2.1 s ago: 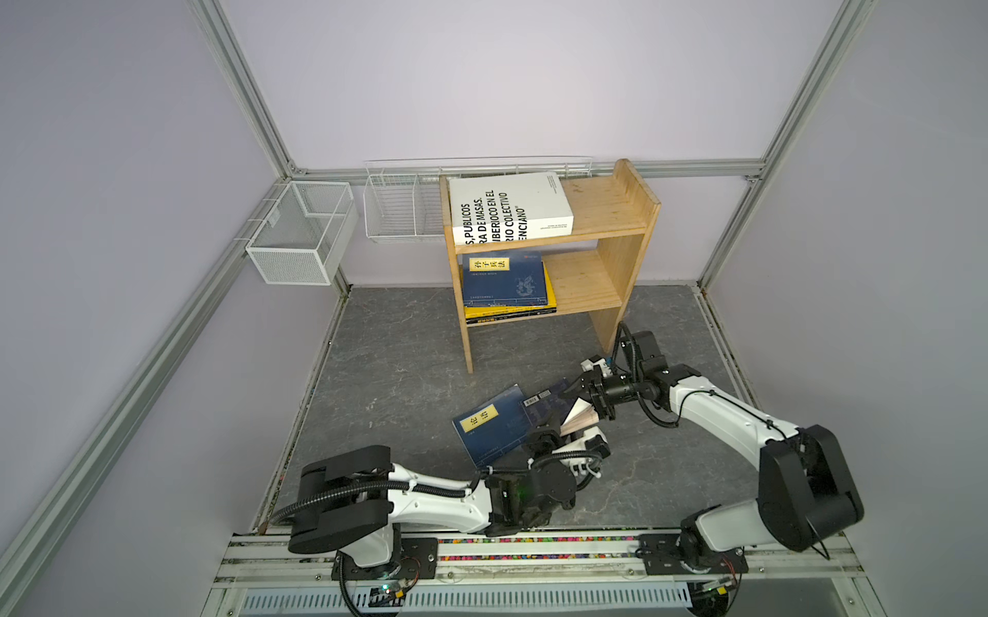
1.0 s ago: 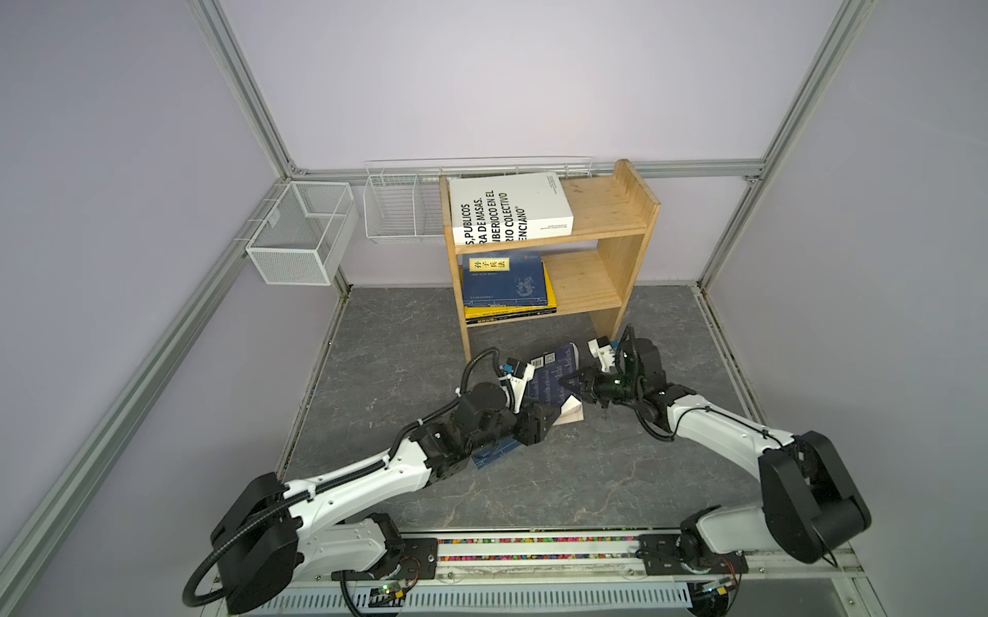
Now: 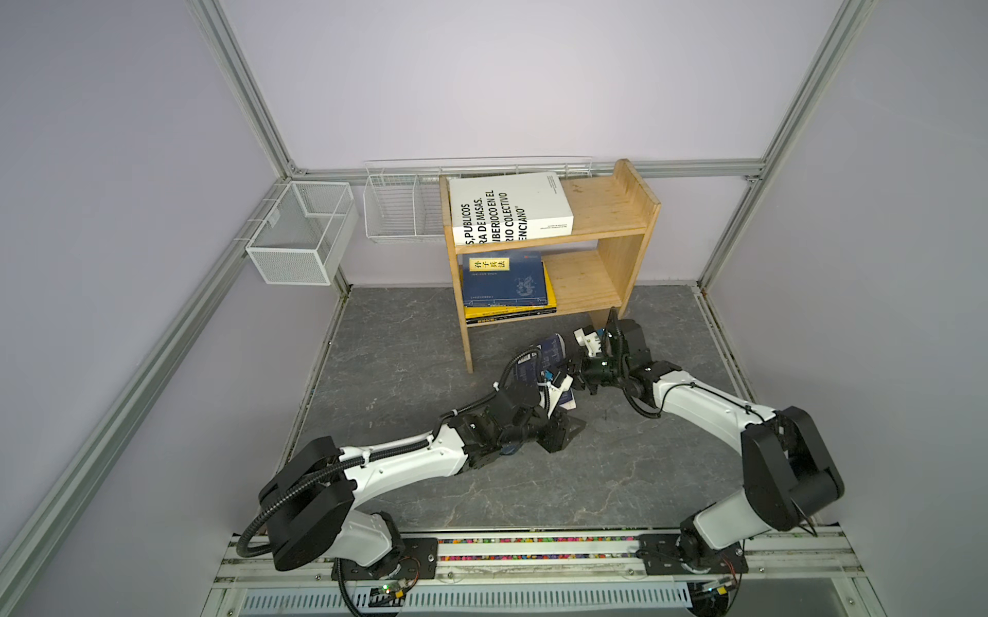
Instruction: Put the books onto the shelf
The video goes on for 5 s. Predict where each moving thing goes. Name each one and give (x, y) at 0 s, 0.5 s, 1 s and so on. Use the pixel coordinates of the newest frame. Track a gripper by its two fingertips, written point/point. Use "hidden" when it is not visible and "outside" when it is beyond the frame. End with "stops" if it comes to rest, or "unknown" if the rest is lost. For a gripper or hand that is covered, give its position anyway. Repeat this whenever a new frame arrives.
dark navy book with yellow label: (543, 370) (546, 378) (548, 384) (549, 386) (549, 389) (548, 390) (523, 385) (498, 348) (511, 322) (525, 317) (526, 313)
left gripper: (574, 415)/(585, 424) (558, 407)/(567, 416) (546, 407)/(555, 416) (549, 405)/(557, 414) (550, 398)/(557, 408) (549, 396)/(556, 406) (532, 386)/(539, 394) (500, 337)/(503, 345) (495, 300)/(495, 307) (501, 292)/(501, 298) (499, 287)/(499, 293)
right gripper: (557, 367)/(560, 373) (555, 373)/(558, 380) (554, 378)/(557, 384) (558, 377)/(561, 383) (561, 376)/(564, 383) (562, 375)/(566, 386) (558, 357)/(567, 376) (559, 346)/(570, 362) (559, 342)/(566, 351) (557, 337)/(562, 344) (557, 334)/(561, 339)

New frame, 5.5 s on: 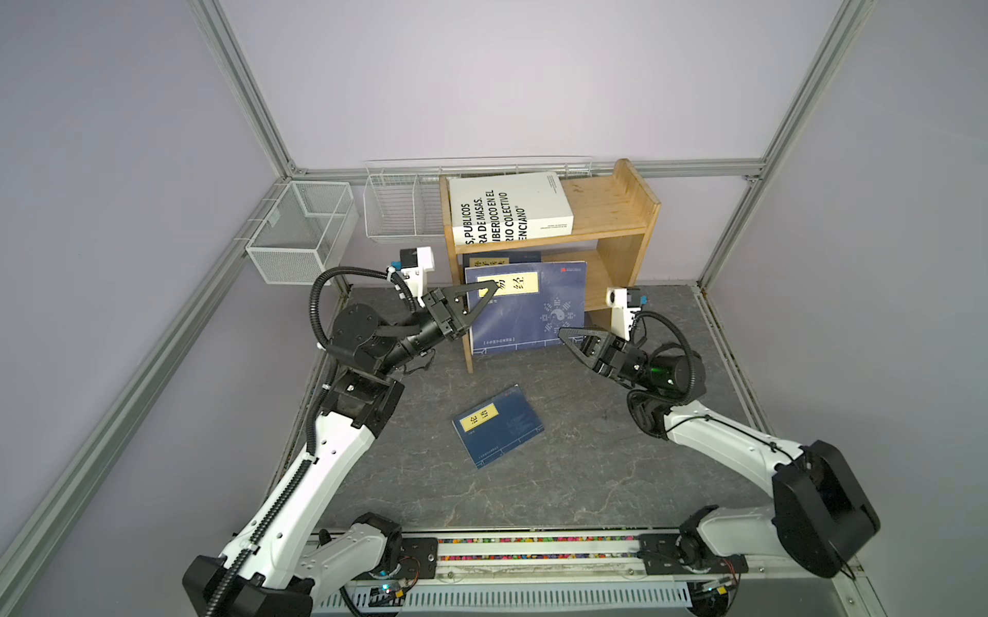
dark navy book with yellow label: (526, 308) (522, 299) (517, 290) (512, 281) (506, 276) (503, 276) (505, 278) (506, 284) stops
left gripper: (497, 282)/(497, 288) (465, 295)/(467, 308) (433, 308)/(436, 328) (417, 318)/(422, 339) (428, 320)/(433, 339) (437, 319)/(442, 338) (440, 319)/(445, 338) (443, 324)/(448, 342) (445, 329)/(449, 346) (473, 334)/(474, 350) (481, 327)/(481, 342)
right gripper: (557, 330)/(560, 335) (550, 318)/(553, 323) (542, 306)/(545, 312) (535, 295)/(538, 301) (528, 285)/(531, 292) (523, 279)/(526, 285) (519, 287)/(522, 292) (531, 279)/(534, 285) (540, 281)/(543, 287) stops

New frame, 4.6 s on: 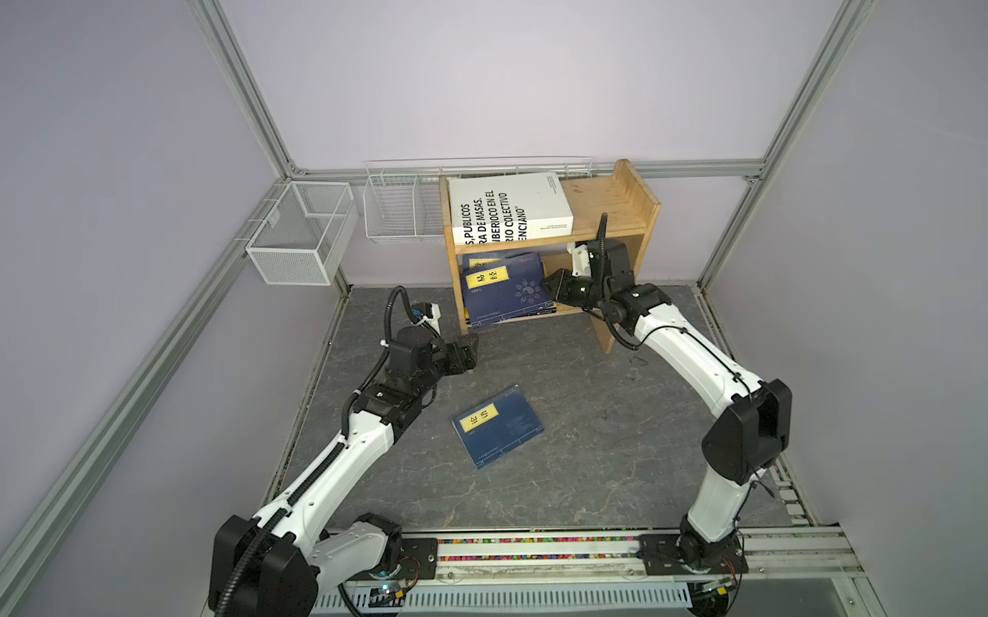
left gripper: (477, 335)/(477, 350) (482, 325)/(482, 341) (485, 329)/(485, 344) (484, 324)/(484, 339) (480, 314)/(482, 328) (483, 307)/(486, 321) (480, 305)/(483, 319) (481, 305)/(484, 319) (486, 305)/(489, 318) (491, 307)/(492, 319) (496, 327)/(499, 338)

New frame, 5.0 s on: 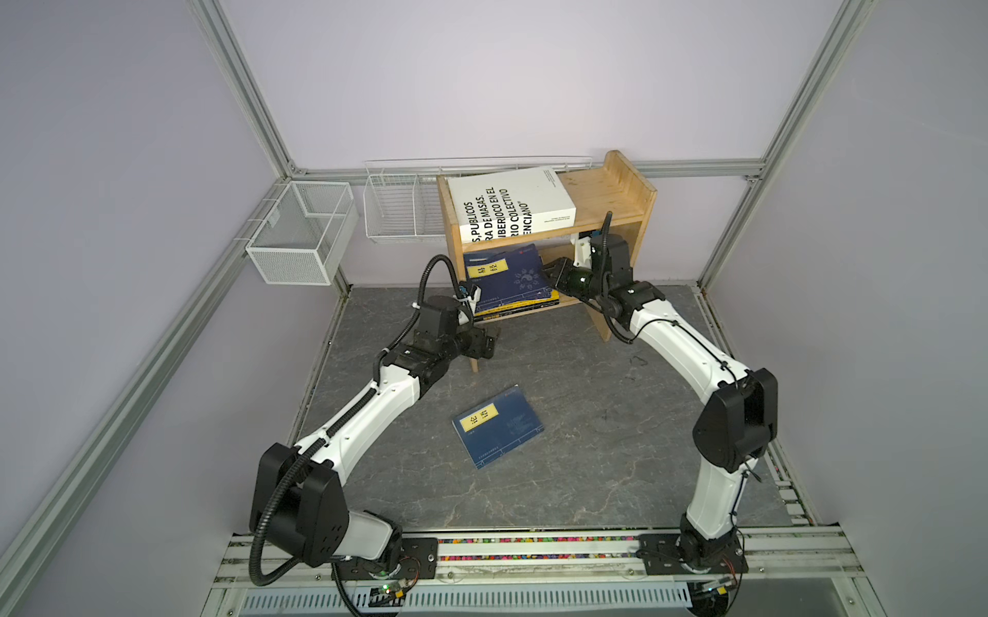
left gripper: (496, 327)/(499, 338) (492, 325)/(495, 336) (485, 318)/(487, 330) (477, 302)/(479, 316) (478, 301)/(481, 314) (481, 301)/(484, 313) (481, 300)/(484, 313) (477, 310)/(480, 322) (468, 364)/(472, 376) (461, 412)/(465, 424) (471, 412)/(470, 425)
right gripper: (540, 270)/(543, 276) (540, 271)/(543, 278) (539, 271)/(542, 278) (539, 267)/(542, 273) (539, 264)/(542, 273) (540, 265)/(543, 276) (542, 263)/(546, 277) (543, 277)/(547, 292) (536, 333)/(540, 346) (527, 385)/(532, 396) (515, 398)/(520, 406)

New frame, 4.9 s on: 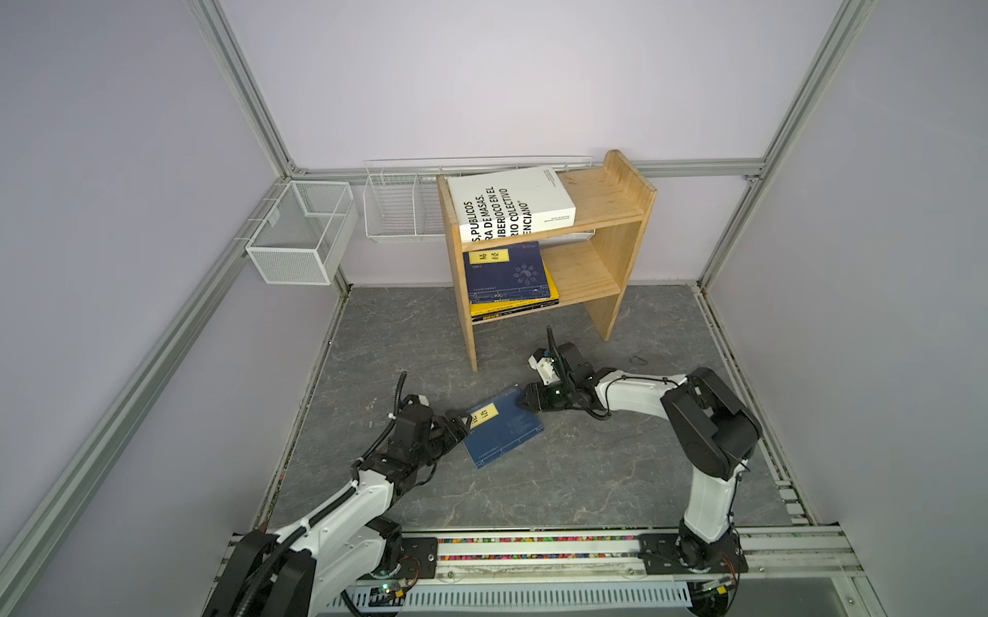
blue book with yellow label: (499, 426) (497, 424) (497, 419) (494, 409) (486, 390) (483, 388) (482, 390) (487, 390) (511, 362) (545, 343) (558, 333)
left gripper: (469, 413)/(469, 426) (479, 404)/(474, 421) (479, 405)/(475, 418) (478, 396)/(475, 406) (476, 373)/(474, 381) (477, 371)/(475, 379) (474, 375)/(473, 383) (467, 384)/(467, 396) (471, 377)/(470, 393) (488, 359)/(485, 379) (515, 356)/(511, 372)
right gripper: (516, 398)/(520, 406) (513, 396)/(517, 406) (510, 396)/(515, 405) (511, 390)/(516, 400) (518, 372)/(523, 390) (505, 378)/(510, 396) (497, 379)/(503, 391) (502, 376)/(505, 383) (530, 346)/(534, 353) (563, 332)/(566, 338) (581, 325)/(584, 331)

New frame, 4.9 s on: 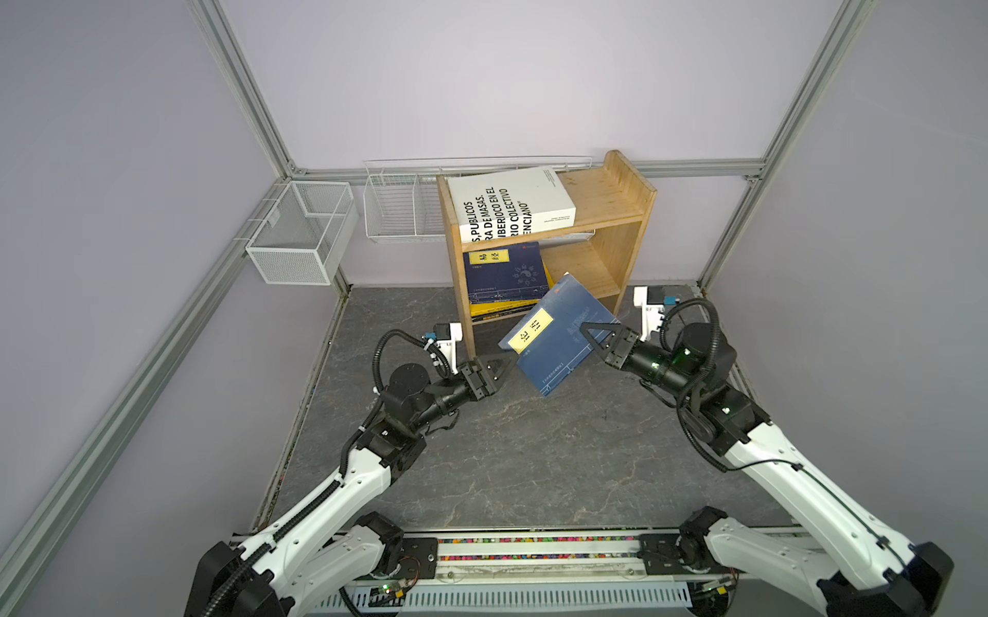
blue book with yellow label: (557, 333) (560, 330) (554, 329) (551, 333) (548, 338) (543, 330) (545, 330) (542, 315) (537, 275) (520, 266) (510, 267)
left gripper: (509, 358)/(505, 375) (539, 349)/(534, 361) (542, 338)/(540, 344) (537, 337)/(536, 342) (533, 336)/(531, 341) (531, 329)/(529, 333) (531, 329)/(529, 335) (506, 313)/(505, 329) (459, 322)/(460, 342) stops
right gripper: (580, 325)/(584, 332) (582, 324)/(585, 330) (577, 322)/(580, 329) (580, 329)/(583, 334) (582, 335)/(585, 339) (582, 346)/(585, 352) (584, 349)/(587, 355) (573, 333)/(576, 338) (567, 296)/(570, 301) (549, 277)/(552, 282) (537, 274)/(540, 278)

